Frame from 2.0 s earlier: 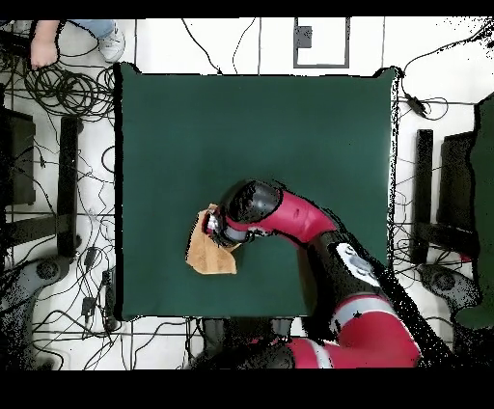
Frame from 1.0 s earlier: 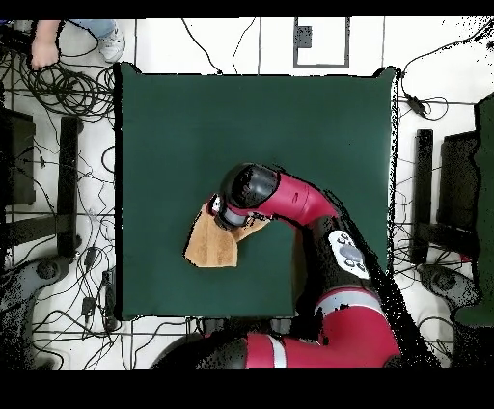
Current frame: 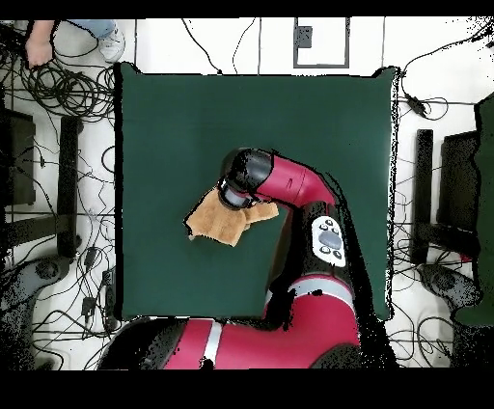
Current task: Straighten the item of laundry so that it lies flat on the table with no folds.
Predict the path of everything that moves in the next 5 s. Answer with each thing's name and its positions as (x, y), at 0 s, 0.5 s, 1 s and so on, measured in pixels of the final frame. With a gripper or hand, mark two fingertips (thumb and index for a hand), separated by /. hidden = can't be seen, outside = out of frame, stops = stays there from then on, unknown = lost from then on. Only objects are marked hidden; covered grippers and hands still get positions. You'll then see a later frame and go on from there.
orange towel: (228, 214) (237, 205) (246, 199) (248, 198) (248, 197) (248, 196) (248, 196) (250, 190) (258, 172) (265, 158) (267, 155)
human hand: (51, 58)/(42, 65) (52, 57)/(43, 65) (39, 55)/(30, 62) (27, 62)/(17, 69) (30, 63)/(20, 70) (42, 64)/(32, 71) (53, 63)/(43, 71) (53, 58)/(46, 66) (50, 55)/(43, 62) (48, 55)/(39, 63) (47, 55)/(38, 64)
gripper: (240, 197)/(240, 197) (248, 190)/(248, 190) (255, 188)/(255, 188) (256, 185)/(256, 185) (257, 183)/(257, 183) (257, 182)/(257, 182) (257, 182)/(257, 182) (258, 173)/(258, 173) (269, 151)/(269, 151) (279, 139)/(279, 139) (281, 136)/(281, 136)

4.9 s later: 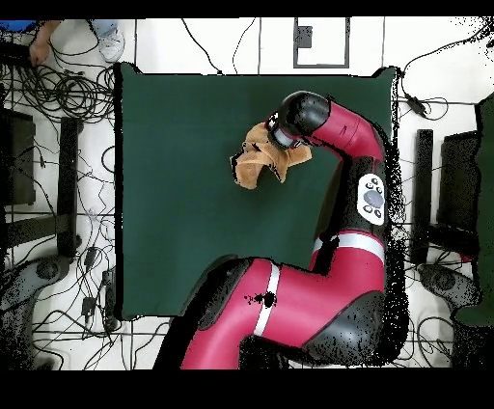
orange towel: (267, 155) (267, 155) (267, 155) (267, 155) (267, 155) (264, 155) (265, 156) (273, 152) (280, 146) (282, 143) (282, 143)
human hand: (47, 56)/(38, 65) (47, 53)/(38, 61) (46, 52)/(37, 59) (47, 54)/(39, 61) (48, 55)/(40, 62) (52, 52)/(43, 58) (56, 48)/(47, 54) (60, 46)/(51, 52) (61, 49)/(51, 55) (60, 55)/(48, 60) (60, 56)/(48, 62)
gripper: (281, 136)/(281, 136) (281, 135)/(281, 135) (281, 135)/(281, 135) (281, 135)/(281, 135) (281, 134)/(281, 134) (277, 141)/(277, 141) (279, 142)/(279, 142) (284, 141)/(284, 141) (303, 122)/(303, 122) stops

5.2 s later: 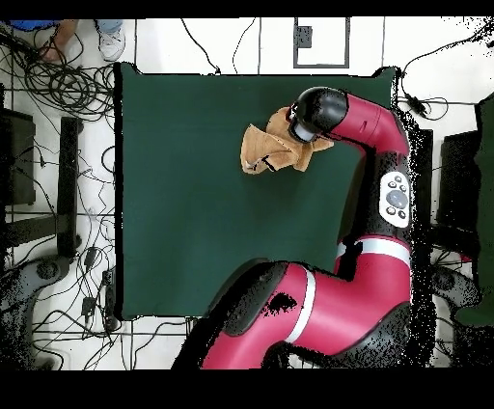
orange towel: (282, 143) (282, 143) (283, 144) (287, 149) (293, 158) (296, 165) (295, 170) (294, 171) stops
human hand: (60, 56)/(47, 62) (60, 56)/(47, 61) (58, 53)/(46, 58) (48, 37)/(37, 42) (19, 28)/(7, 33) (21, 26)/(8, 31) outside outside outside outside outside
gripper: (305, 124)/(305, 124) (305, 123)/(305, 123) (306, 122)/(306, 122) (311, 129)/(311, 129) (316, 140)/(316, 140) (322, 135)/(322, 135) (323, 137)/(323, 137) (324, 137)/(324, 137) (321, 135)/(321, 135) stops

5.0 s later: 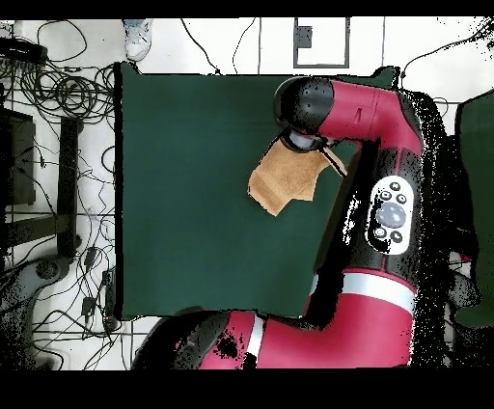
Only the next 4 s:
orange towel: (291, 172) (286, 175) (282, 176) (282, 176) (281, 176) (282, 174) (283, 171) (286, 167) (290, 162)
gripper: (320, 136)/(320, 136) (315, 144)/(315, 144) (302, 145)/(302, 145) (300, 147)/(300, 147) (298, 147)/(298, 147) (297, 158)/(297, 158) (300, 152)/(300, 152) (310, 152)/(310, 152) (306, 148)/(319, 158)

